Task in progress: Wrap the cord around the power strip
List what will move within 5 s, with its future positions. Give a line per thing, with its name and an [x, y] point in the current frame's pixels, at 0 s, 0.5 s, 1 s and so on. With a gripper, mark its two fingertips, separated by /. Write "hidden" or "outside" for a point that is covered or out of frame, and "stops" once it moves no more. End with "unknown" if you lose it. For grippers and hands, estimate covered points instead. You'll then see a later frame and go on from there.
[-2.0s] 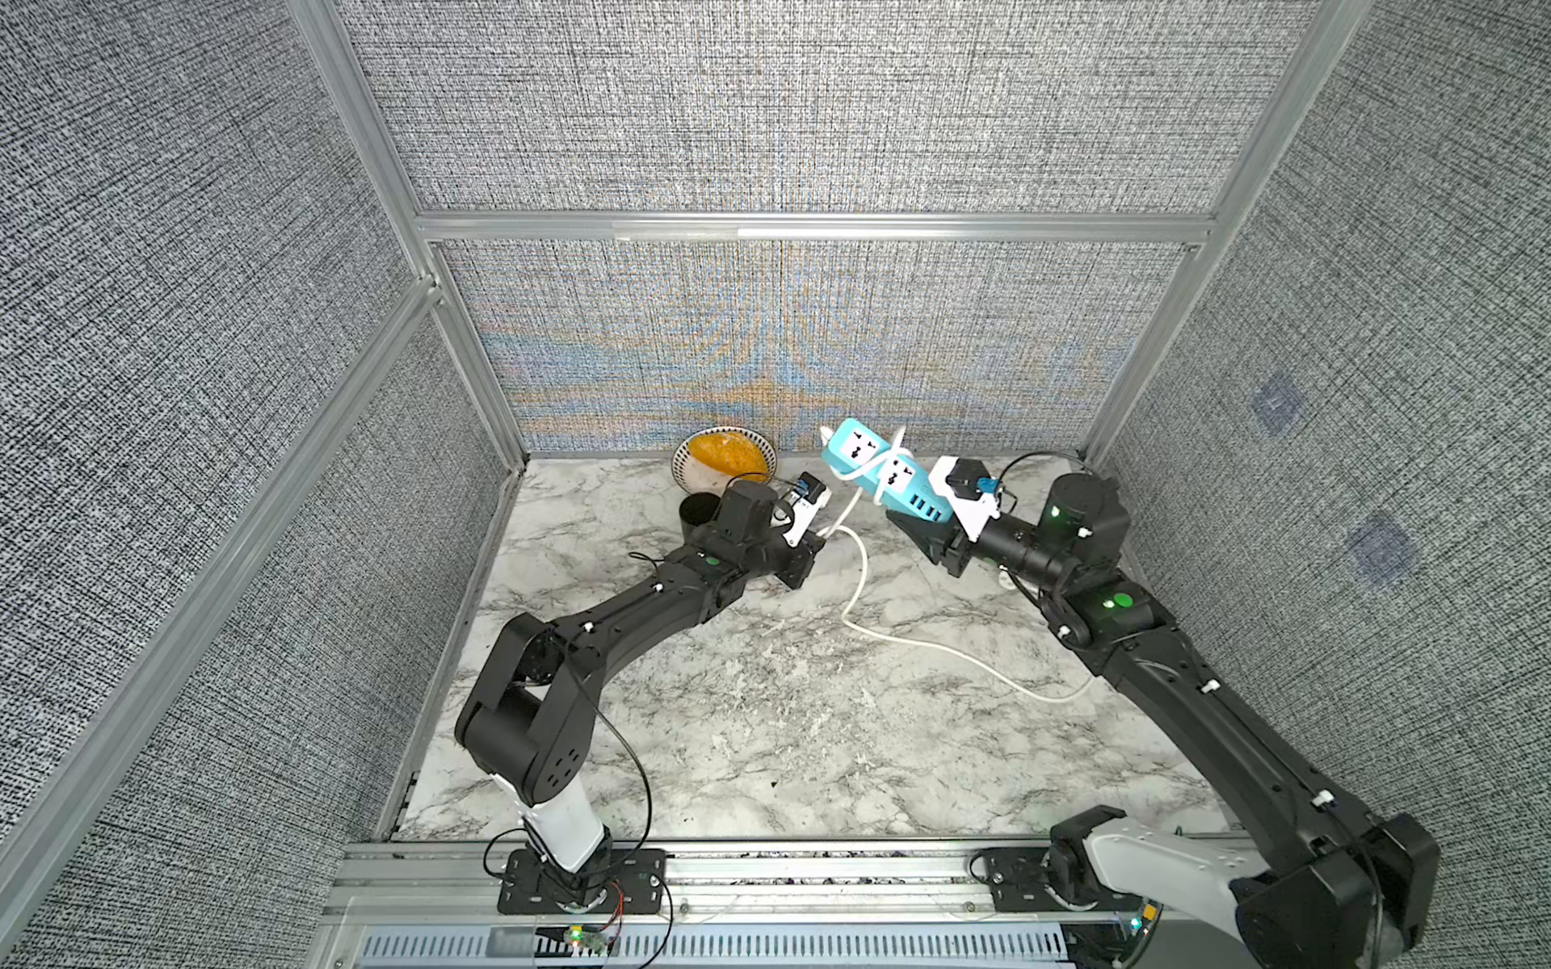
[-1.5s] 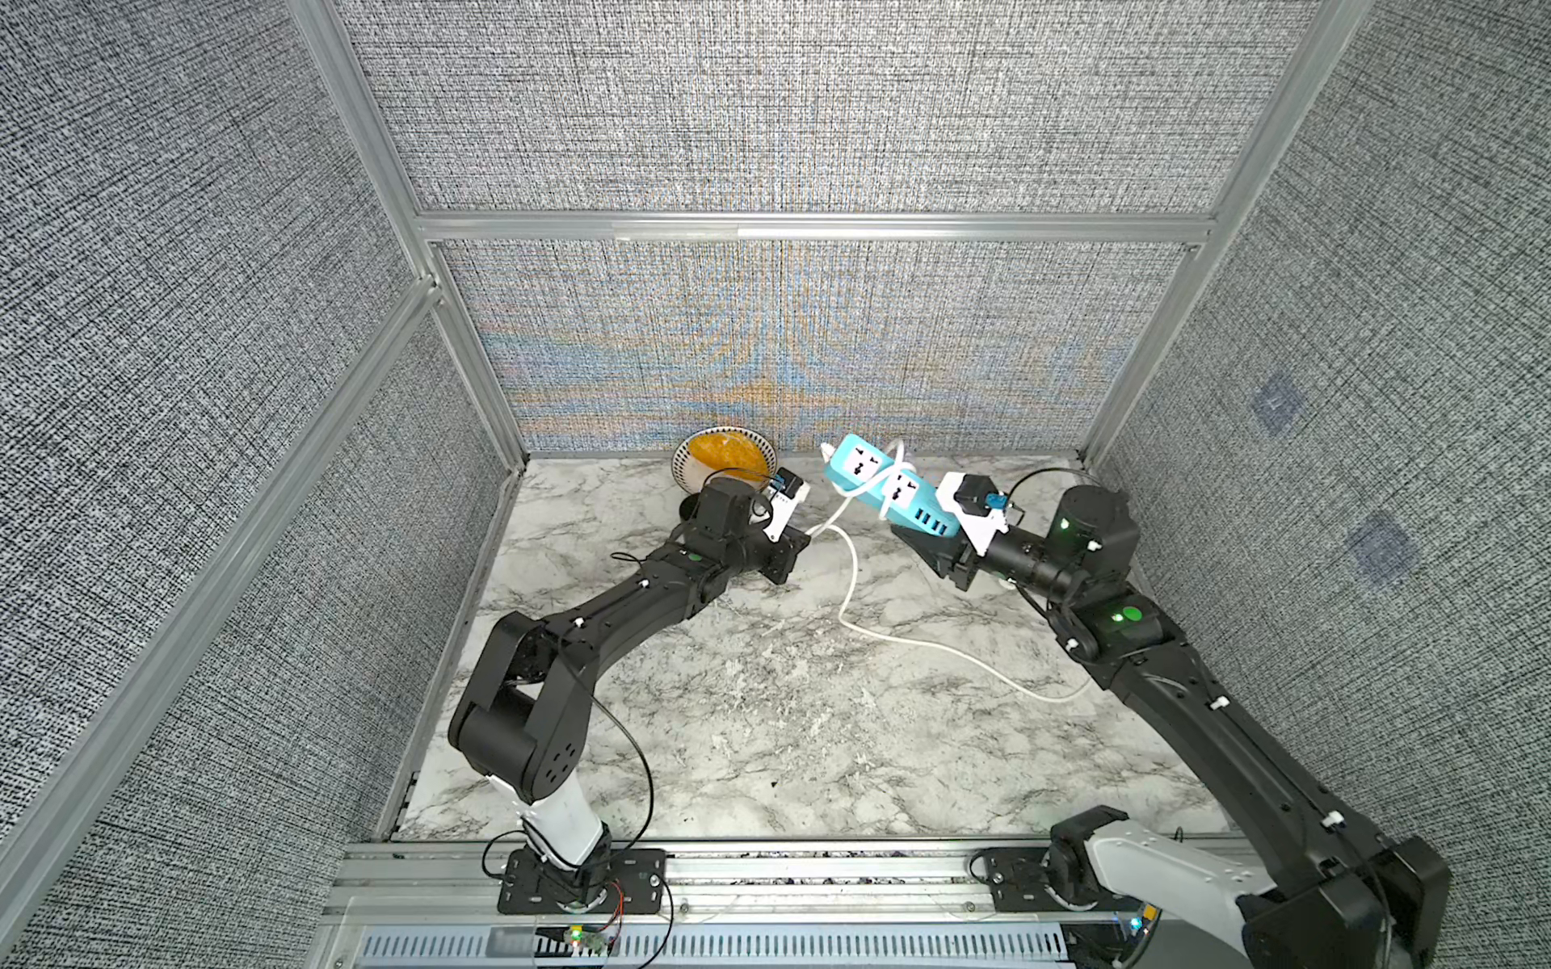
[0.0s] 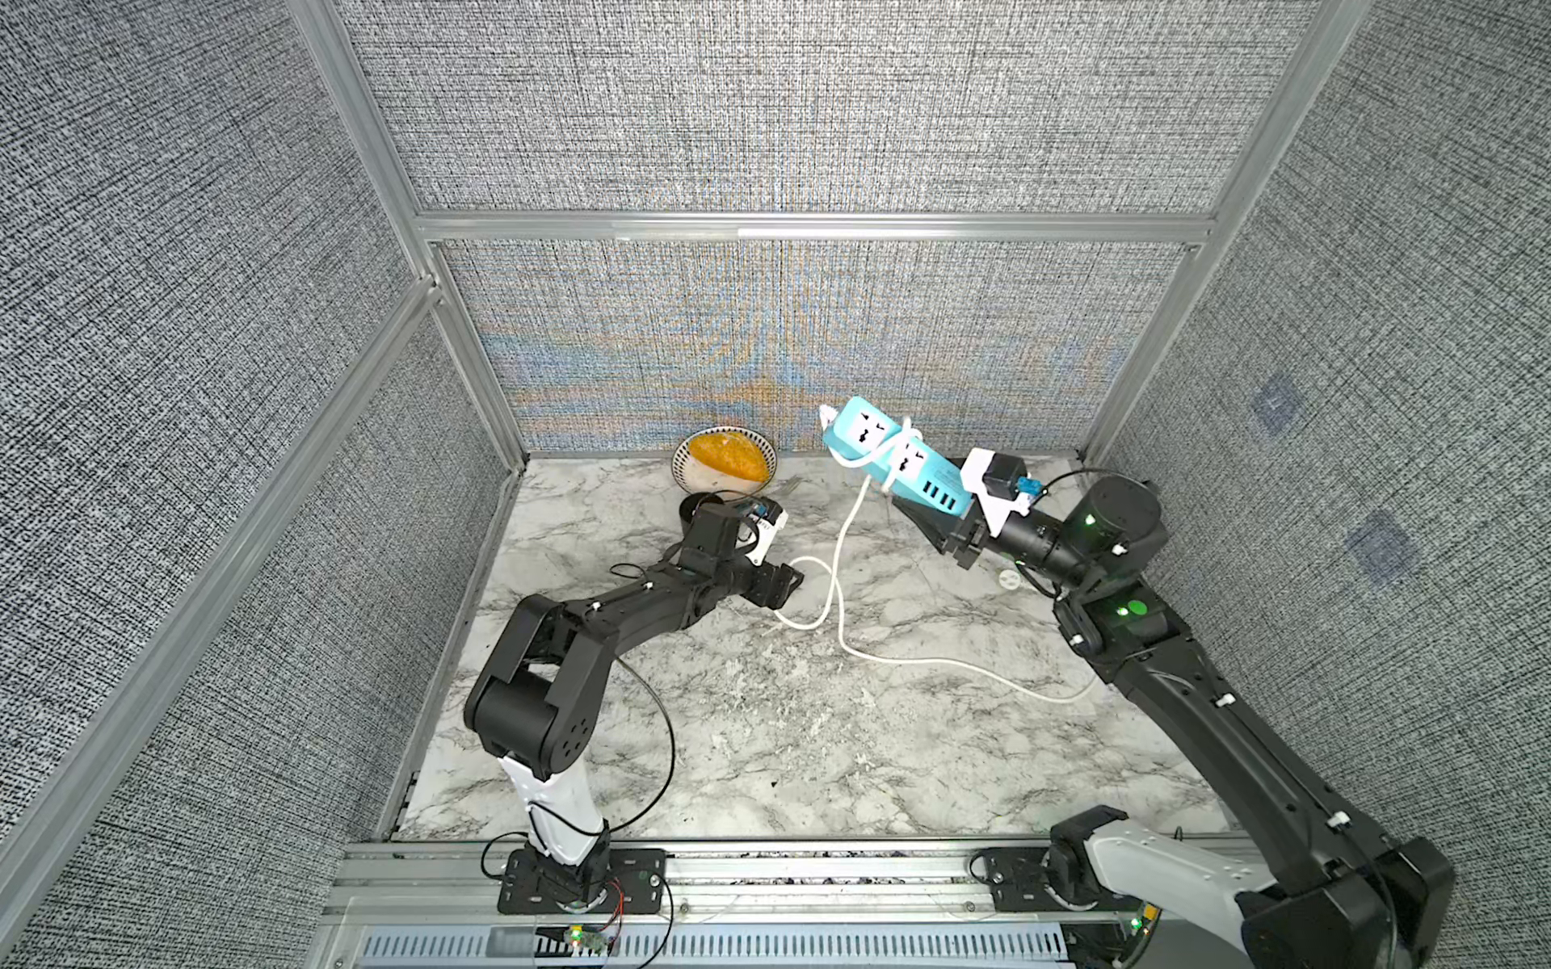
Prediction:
blue power strip: [899, 458] [904, 455] [904, 451] [904, 451] [907, 447] [922, 409] [933, 406] [911, 478] [897, 555] [889, 540] [880, 524]
white power cord: [911, 589] [917, 588] [923, 586] [923, 587] [924, 588] [938, 583] [947, 586] [954, 607] [950, 627] [940, 623] [930, 619]
robot's left gripper: [764, 559]/[800, 579] [738, 542]/[777, 582] [769, 547]/[792, 607] [794, 566]/[799, 629] [809, 595]/[809, 619] [827, 621]/[827, 626] [824, 609]/[825, 615] [821, 552]/[822, 557] [833, 514]/[834, 519] [826, 516]/[826, 522] [808, 524]/[809, 529]
robot's right gripper: [896, 495]/[917, 459] [902, 493]/[921, 457] [903, 489]/[920, 453] [903, 493]/[917, 456] [905, 492]/[919, 455] [917, 442]/[942, 416] [930, 432]/[960, 413] [918, 506]/[941, 481] [895, 572]/[910, 543] [893, 565]/[909, 537] [910, 553]/[929, 527]

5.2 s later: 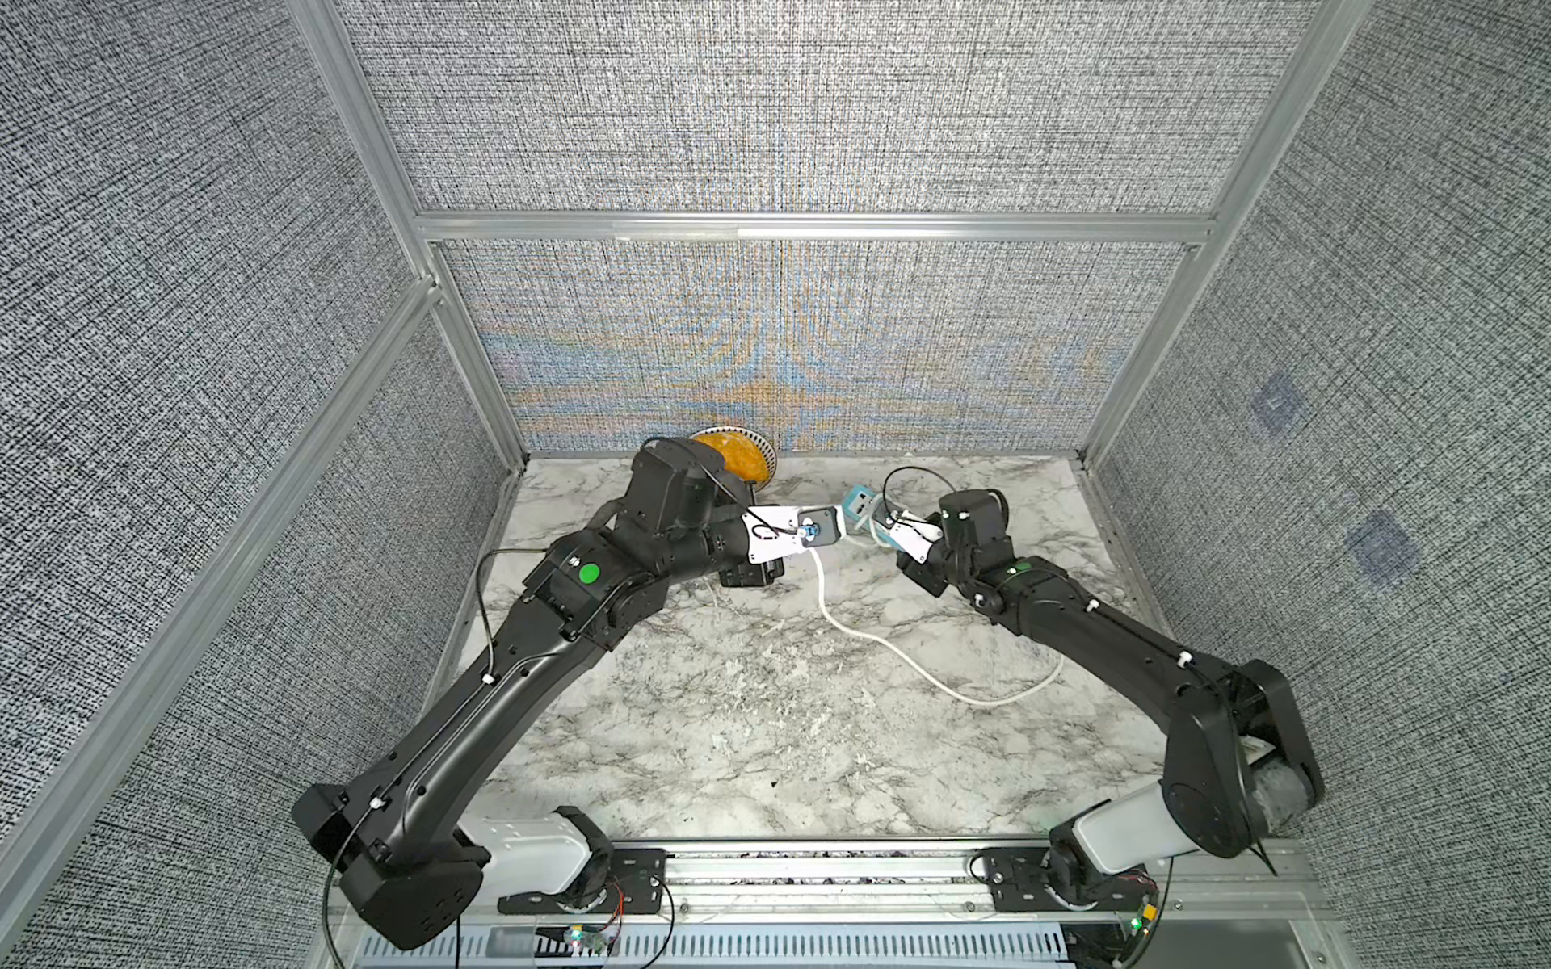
blue power strip: [877, 518] [873, 553] [869, 570] [865, 583] [861, 596] [882, 581] [899, 555] [885, 579] [858, 596] [858, 596] [871, 599]
white power cord: [926, 618] [906, 610] [889, 604] [874, 598] [859, 592] [868, 601] [877, 584] [863, 577] [848, 577] [846, 577] [853, 594]
robot's left gripper: [800, 514]/[801, 520] [810, 482]/[810, 488] [804, 454]/[805, 460] [821, 430]/[822, 435] [843, 450]/[844, 455] [827, 471]/[829, 475] [822, 476]/[824, 480] [825, 417]/[826, 422] [832, 389]/[833, 394] [815, 386]/[816, 391] [841, 435]/[841, 440]
robot's right gripper: [905, 553]/[924, 527] [903, 581]/[918, 552] [893, 604]/[904, 571] [871, 638]/[876, 602] [862, 622]/[868, 583] [881, 597]/[898, 559] [894, 574]/[915, 537] [883, 597]/[898, 559] [863, 616]/[872, 579] stops

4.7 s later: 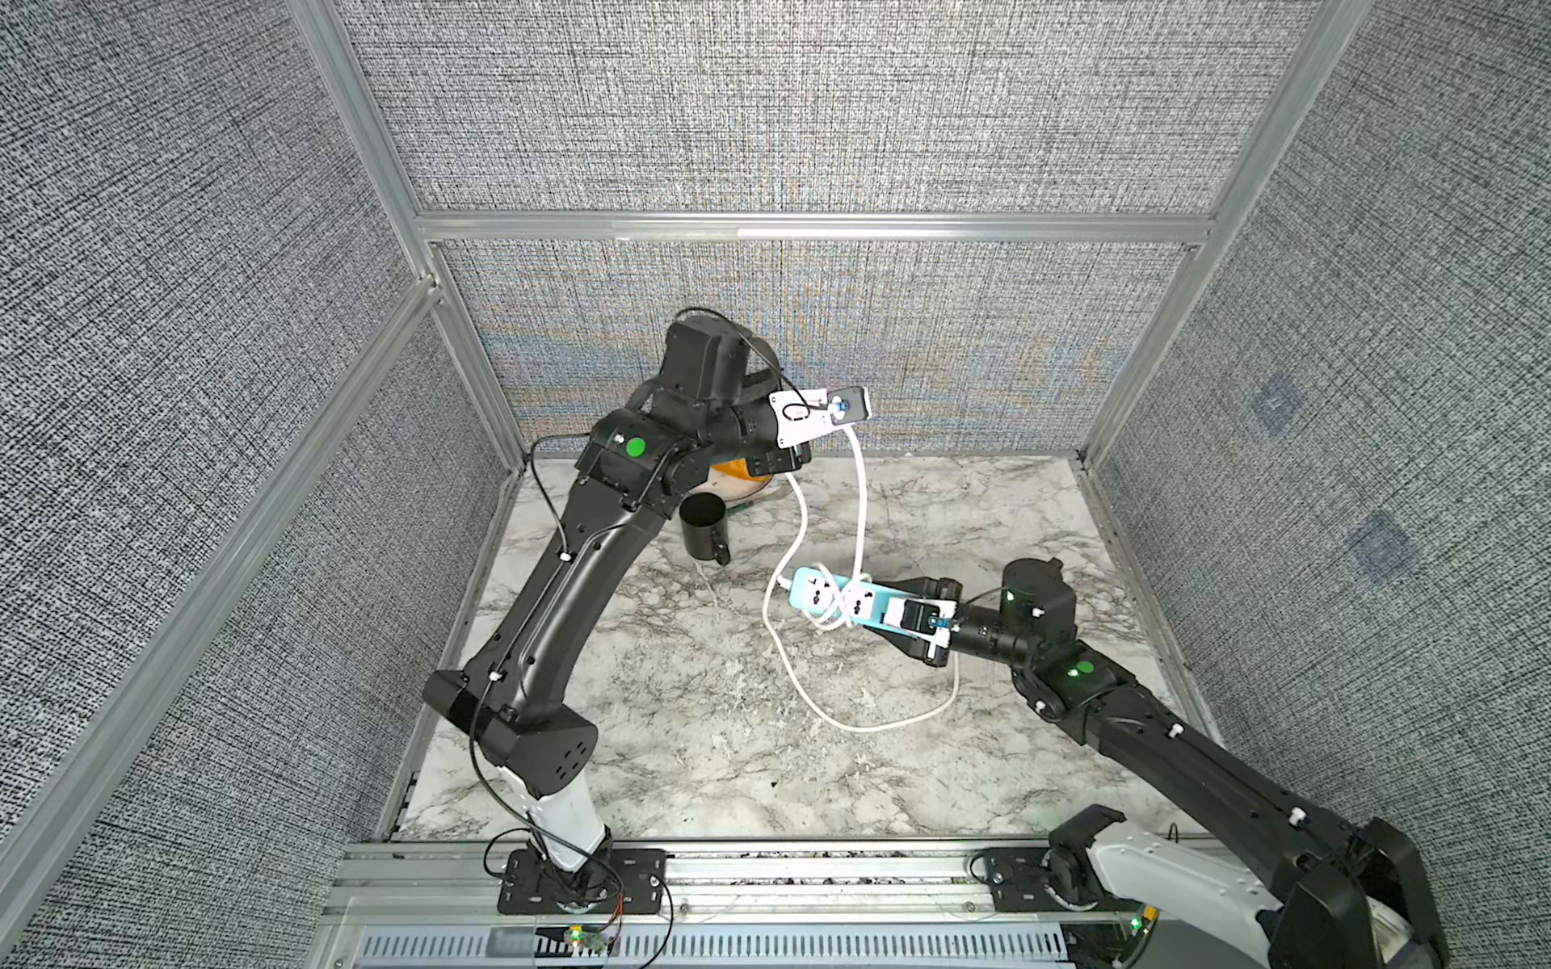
blue power strip: [860, 603] [878, 596] [909, 559] [949, 483] [940, 450] [911, 465] [906, 488] [918, 460] [920, 434] [911, 418] [905, 411]
white power cord: [846, 591] [858, 596] [876, 601] [899, 605] [905, 608] [900, 615] [897, 622] [900, 607] [904, 594] stops
robot's left gripper: [820, 410]/[822, 415] [843, 439]/[844, 444] [849, 474]/[850, 478] [874, 511]/[876, 514] [878, 517]/[879, 521] [859, 491]/[859, 496] [856, 500]/[856, 505] [859, 515]/[861, 530] [848, 514]/[860, 544] [824, 508]/[850, 539] [838, 512]/[869, 538]
robot's right gripper: [864, 623]/[873, 586] [873, 619]/[884, 579] [903, 585]/[925, 549] [941, 498]/[976, 476] [936, 478]/[970, 462] [907, 504]/[935, 482] [910, 526]/[935, 503] [919, 505]/[947, 485] [920, 480]/[948, 458] [911, 474]/[938, 450] [905, 461]/[931, 436]

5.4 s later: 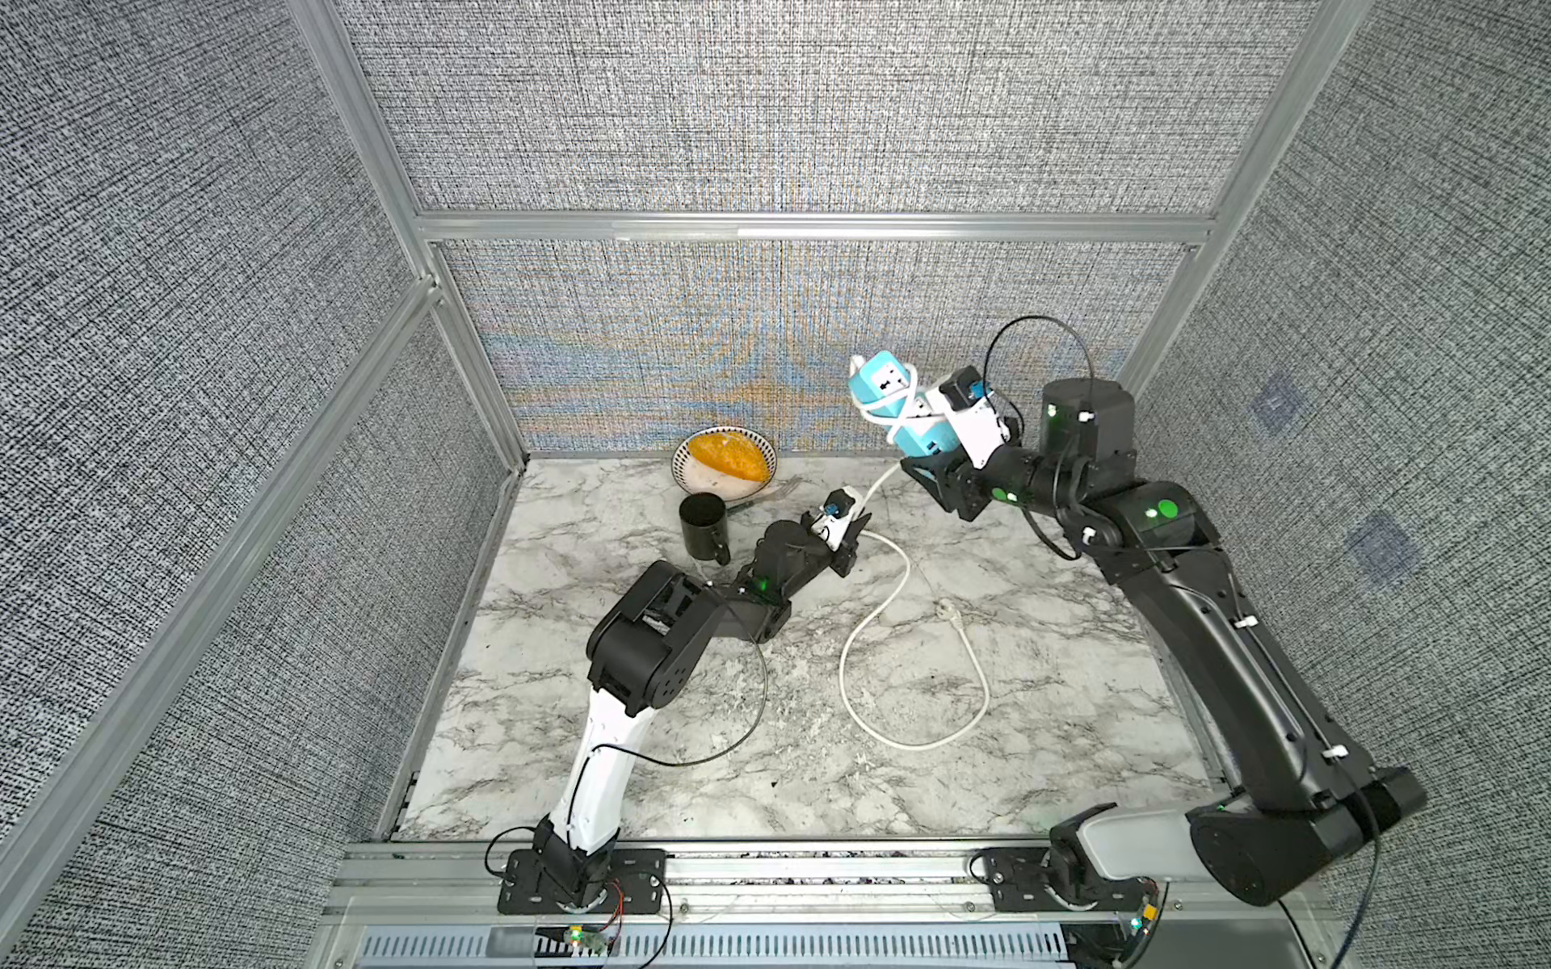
blue power strip: [904, 407] [927, 415] [916, 475] [899, 509] [884, 552] [860, 593] [859, 587] [858, 578] [861, 587] [869, 590] [881, 566]
white power cord: [906, 579] [913, 587] [910, 610] [903, 622] [881, 626] [849, 635] [848, 626] [846, 615] [849, 613] [856, 614] [860, 604]
robot's left gripper: [863, 510]/[869, 515] [835, 513]/[838, 517] [844, 512]/[846, 517] [849, 520]/[849, 526] [841, 481]/[840, 487] [848, 469]/[848, 474] [839, 457]/[838, 462] [819, 443]/[818, 448] [835, 452]/[834, 457] [863, 455]/[867, 489] [857, 475]/[874, 513]
robot's right gripper: [907, 461]/[933, 436] [926, 461]/[952, 442] [919, 519]/[943, 502] [908, 550]/[929, 530] [900, 587]/[915, 559] [872, 629]/[878, 594] [877, 617]/[885, 580] [871, 605]/[880, 570] [872, 617]/[879, 580] [876, 615]/[886, 576] [882, 597]/[895, 558]

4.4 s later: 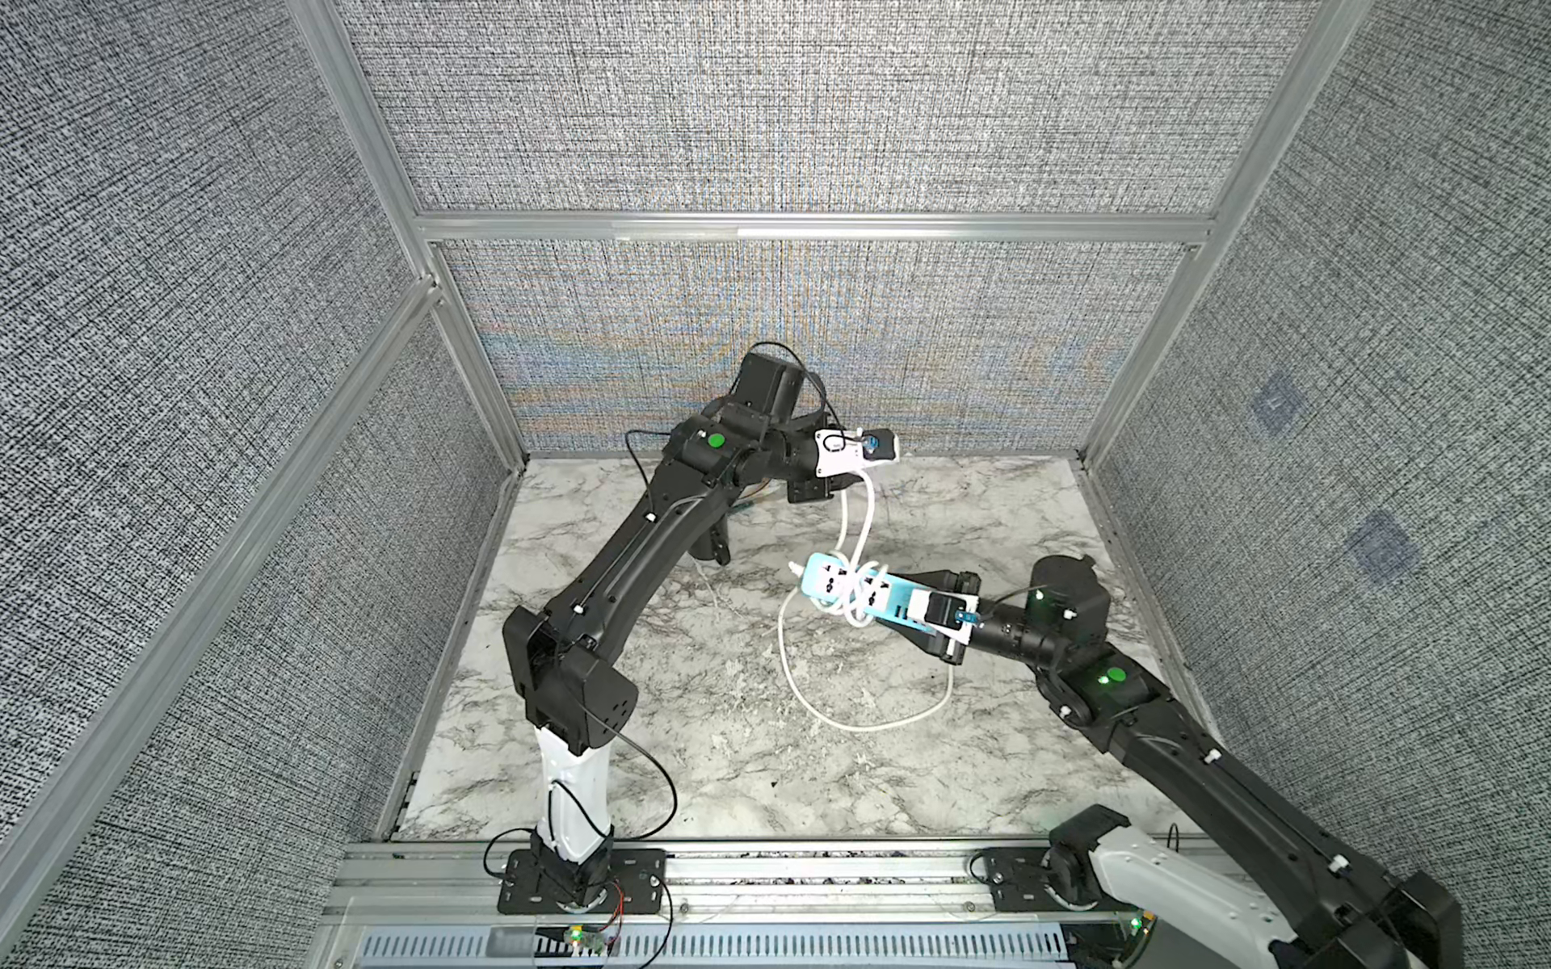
blue power strip: [868, 594] [880, 569] [892, 545] [902, 516] [924, 474] [931, 467] [895, 507] [874, 556] [874, 589] [886, 566] [908, 546]
white power cord: [856, 615] [859, 606] [863, 596] [871, 591] [892, 583] [868, 559] [839, 554] [824, 560] [825, 561] [835, 563] [853, 554]
robot's left gripper: [860, 454]/[861, 479] [856, 466]/[872, 505] [844, 511]/[863, 544] [837, 559]/[850, 579] [853, 580]/[855, 583] [804, 536]/[806, 540] [814, 482]/[815, 488] [841, 445]/[841, 450] [862, 472]/[863, 477] [847, 477]/[864, 515] [837, 527]/[851, 554]
robot's right gripper: [877, 617]/[888, 578] [881, 601]/[894, 561] [889, 573]/[905, 535] [896, 545]/[915, 508] [924, 490]/[953, 463] [935, 499]/[963, 480] [895, 540]/[917, 515] [879, 592]/[894, 559] [880, 616]/[891, 577] [884, 596]/[896, 556] [903, 575]/[922, 538]

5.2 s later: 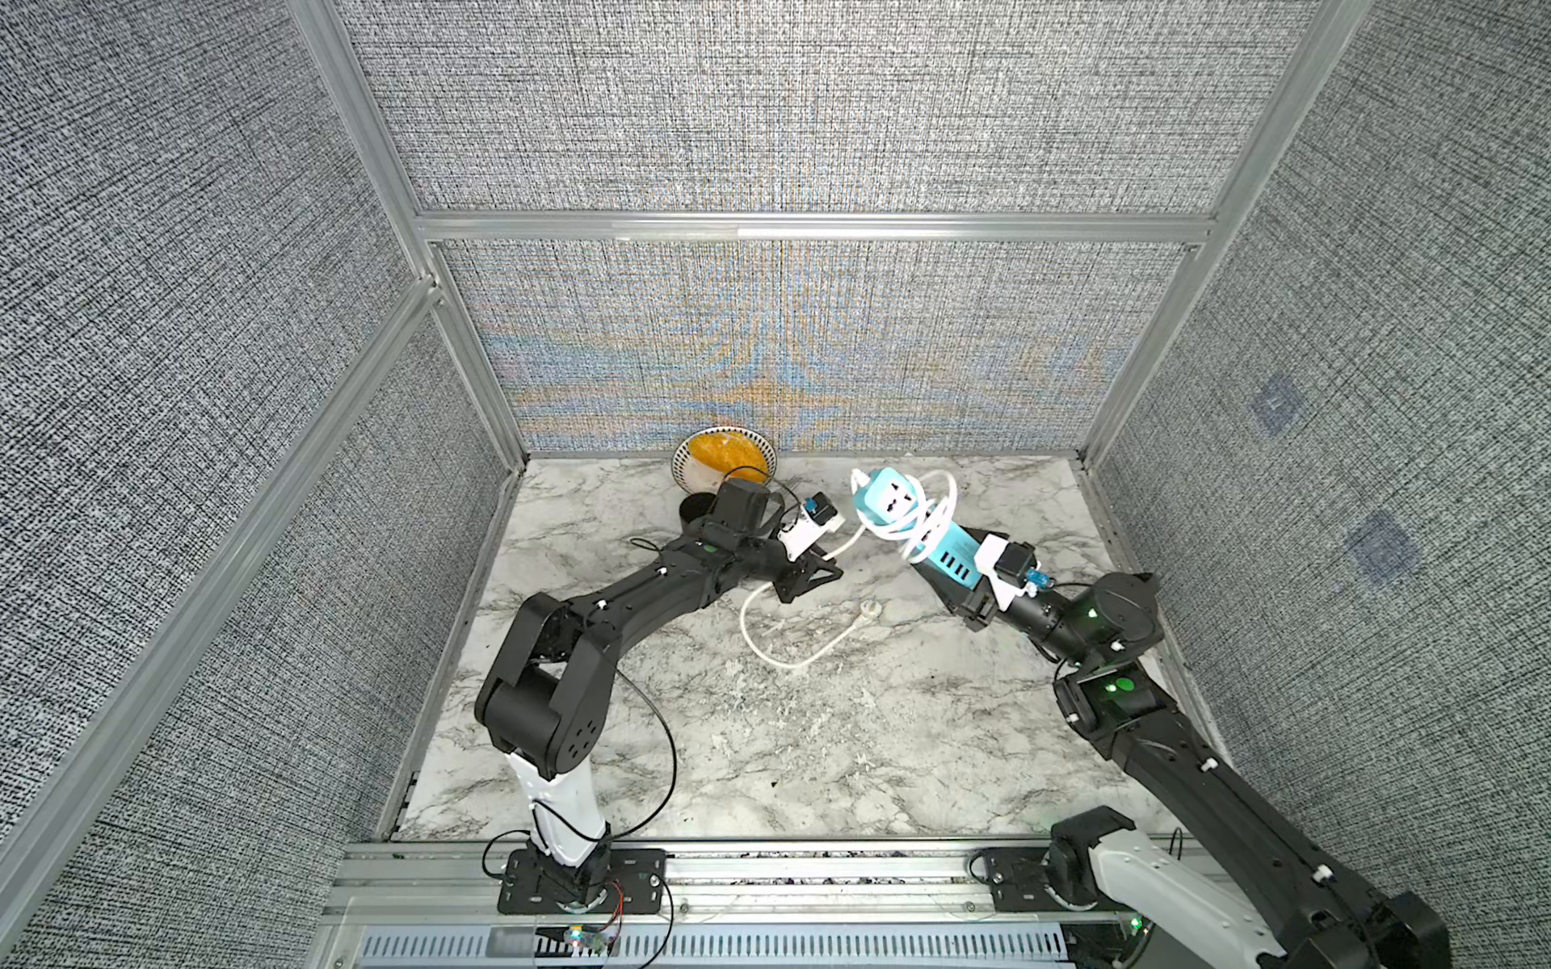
blue power strip: [921, 528] [950, 472] [923, 482] [905, 537] [876, 590] [878, 605] [891, 577] [905, 540] [920, 502] [931, 484] [926, 489]
white power cord: [863, 552] [892, 545] [860, 538] [844, 550] [835, 570] [851, 576] [864, 564] [874, 548] [885, 529] stops
robot's left gripper: [834, 563]/[840, 574] [857, 602]/[859, 606] [867, 567]/[867, 572] [868, 532]/[867, 537] [876, 516]/[875, 521] [876, 498]/[877, 522] [867, 535]/[872, 555] [871, 574]/[873, 581] [855, 591]/[857, 594] [814, 584]/[816, 589] [808, 574]/[810, 579]
robot's right gripper: [913, 557]/[937, 523] [941, 505]/[973, 486] [922, 519]/[950, 501] [904, 559]/[928, 534] [885, 624]/[898, 589] [880, 633]/[890, 593] [889, 613]/[902, 573] [903, 569]/[926, 533] [911, 533]/[938, 503] [929, 518]/[957, 498] [923, 527]/[948, 509]

